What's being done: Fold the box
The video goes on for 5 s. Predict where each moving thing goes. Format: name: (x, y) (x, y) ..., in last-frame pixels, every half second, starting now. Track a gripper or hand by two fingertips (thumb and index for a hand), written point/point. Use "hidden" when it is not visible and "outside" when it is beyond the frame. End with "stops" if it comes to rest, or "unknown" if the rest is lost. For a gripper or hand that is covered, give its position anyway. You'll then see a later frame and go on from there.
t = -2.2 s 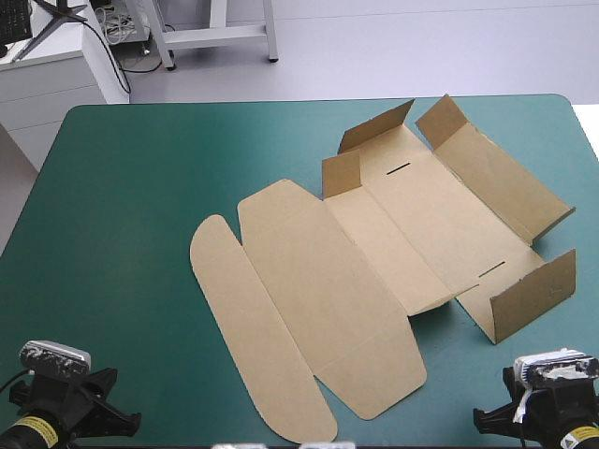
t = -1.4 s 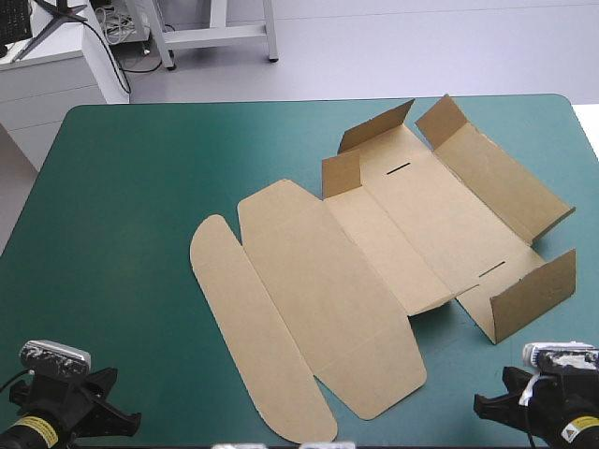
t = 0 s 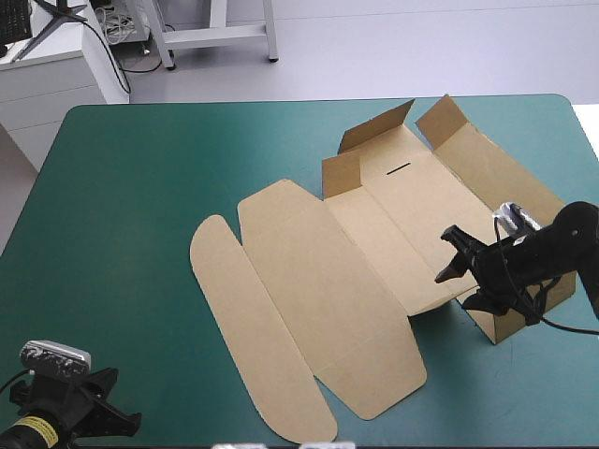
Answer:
brown cardboard box: (376, 262) (376, 262) (376, 262) (376, 262) (373, 262) (359, 267) (347, 262) (336, 255) (302, 285) (285, 302) (285, 304)
right gripper: (435, 282)/(462, 307) (437, 287)/(462, 313) (438, 283)/(462, 308) (438, 284)/(460, 309) (438, 291)/(455, 309) (441, 291)/(447, 295) (416, 244)/(421, 244) (386, 189)/(391, 186) (322, 199)/(324, 194) (290, 206)/(290, 200) (297, 201)/(297, 187)

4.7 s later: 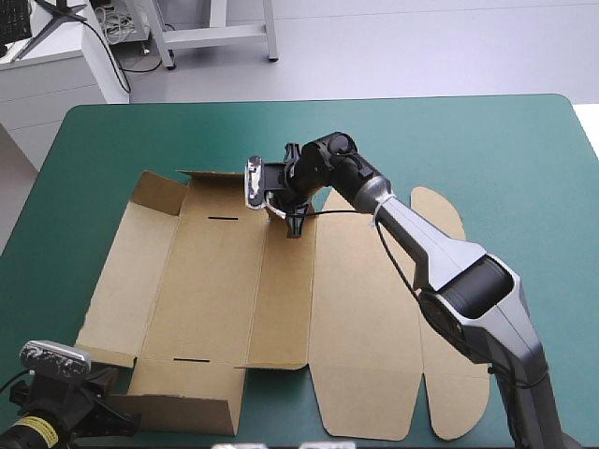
left gripper: (110, 370)/(116, 373) (110, 370)/(116, 373) (110, 366)/(116, 369) (105, 339)/(110, 343) (91, 287)/(95, 292) (77, 235)/(79, 240) (64, 196)/(65, 203) (58, 205)/(58, 216) (53, 214)/(51, 230) (57, 232)/(57, 250) (74, 261)/(75, 279)
right gripper: (289, 207)/(289, 200) (301, 197)/(302, 178) (423, 133)/(429, 113) (506, 155)/(515, 135) (508, 197)/(516, 182) (511, 238)/(516, 230) (513, 270)/(517, 267) (513, 270)/(517, 267) (513, 270)/(517, 267) (510, 270)/(514, 266) (505, 270)/(508, 265)

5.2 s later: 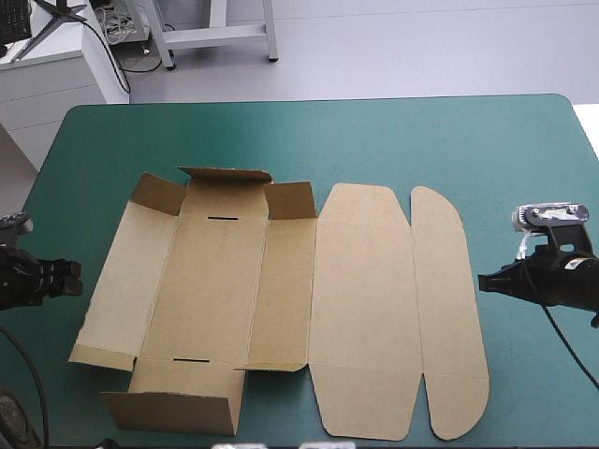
brown cardboard box: (285, 304) (285, 304) (286, 304) (287, 303) (289, 303) (289, 302) (318, 296) (333, 300) (342, 301) (351, 298) (363, 299)
left gripper: (80, 270)/(81, 289) (104, 292)/(91, 296) (129, 306)/(98, 310) (150, 304)/(115, 302) (138, 306)/(129, 302) (143, 293)/(138, 290) (212, 221)/(208, 216) (263, 194)/(262, 188) (298, 190)/(298, 183) (315, 194)/(315, 186) (323, 199)/(323, 190)

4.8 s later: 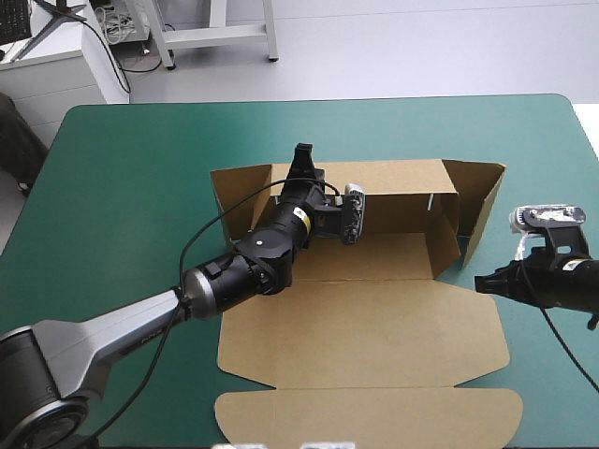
right gripper: (495, 271)/(499, 267) (502, 249)/(503, 244) (499, 241)/(501, 235) (497, 232)/(499, 226) (497, 197)/(499, 192) (498, 162)/(500, 158) (489, 141)/(491, 136) (468, 153)/(470, 148) (470, 175)/(473, 171) (474, 203)/(475, 198) (466, 221)/(467, 216)

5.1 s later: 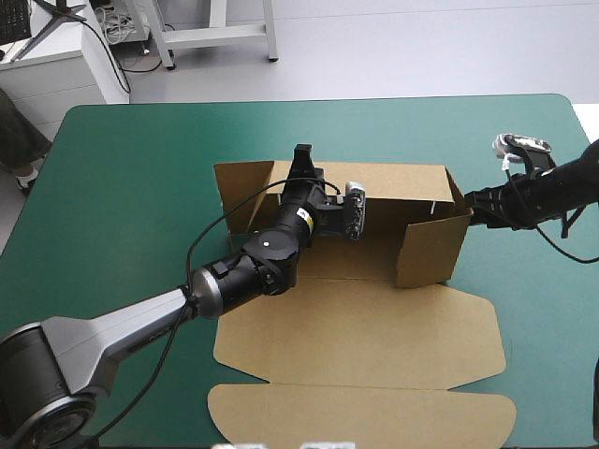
brown cardboard box: (355, 301) (354, 301) (354, 301) (353, 301) (358, 296) (364, 291) (368, 288) (370, 285) (368, 293) (358, 306) (356, 301)
left gripper: (322, 198)/(322, 190) (322, 198)/(322, 190) (322, 198)/(322, 190) (321, 197)/(321, 189) (319, 196)/(319, 188) (329, 195)/(328, 184) (358, 190)/(354, 171) (374, 171)/(368, 151) (237, 122)/(229, 111) (118, 217)/(105, 177) (81, 236)/(65, 200)
right gripper: (465, 224)/(466, 218) (447, 245)/(448, 239) (439, 241)/(440, 235) (425, 242)/(425, 237) (420, 223)/(424, 221) (419, 202)/(431, 206) (422, 200)/(432, 202) (424, 198)/(433, 198) (429, 190)/(437, 191) (422, 204)/(430, 204) (413, 200)/(420, 199)

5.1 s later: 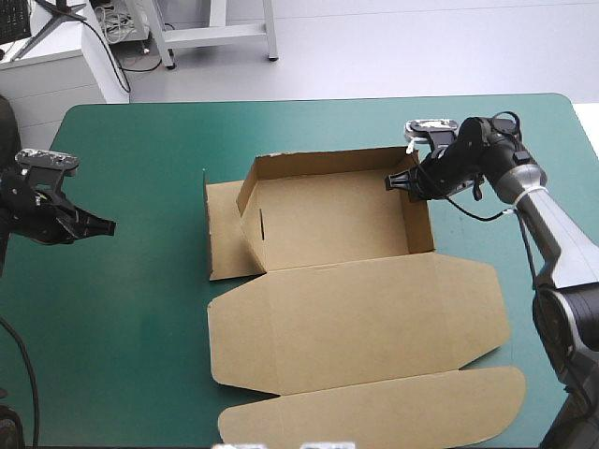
brown cardboard box: (356, 299) (353, 295) (352, 293) (352, 293) (352, 293) (352, 293) (350, 291) (349, 289) (350, 257) (344, 238) (330, 236)
left gripper: (78, 236)/(61, 202) (74, 240)/(62, 205) (73, 244)/(64, 219) (73, 249)/(69, 242) (73, 248)/(70, 243) (73, 249)/(70, 244) (73, 247)/(70, 243) (73, 246)/(70, 241) (75, 243)/(73, 238) (102, 226)/(99, 221) (154, 194)/(151, 189)
right gripper: (411, 198)/(418, 197) (407, 191)/(421, 191) (412, 170)/(436, 169) (412, 152)/(447, 152) (408, 196)/(439, 194) (399, 216)/(425, 215) (402, 213)/(420, 212) (405, 211)/(414, 210) (418, 182)/(427, 182) (421, 165)/(430, 164) (411, 160)/(420, 160)
person's hand: outside outside outside outside (43, 63)/(35, 79) (178, 51)/(168, 63) (328, 28)/(319, 37) (478, 5)/(469, 11) outside outside outside

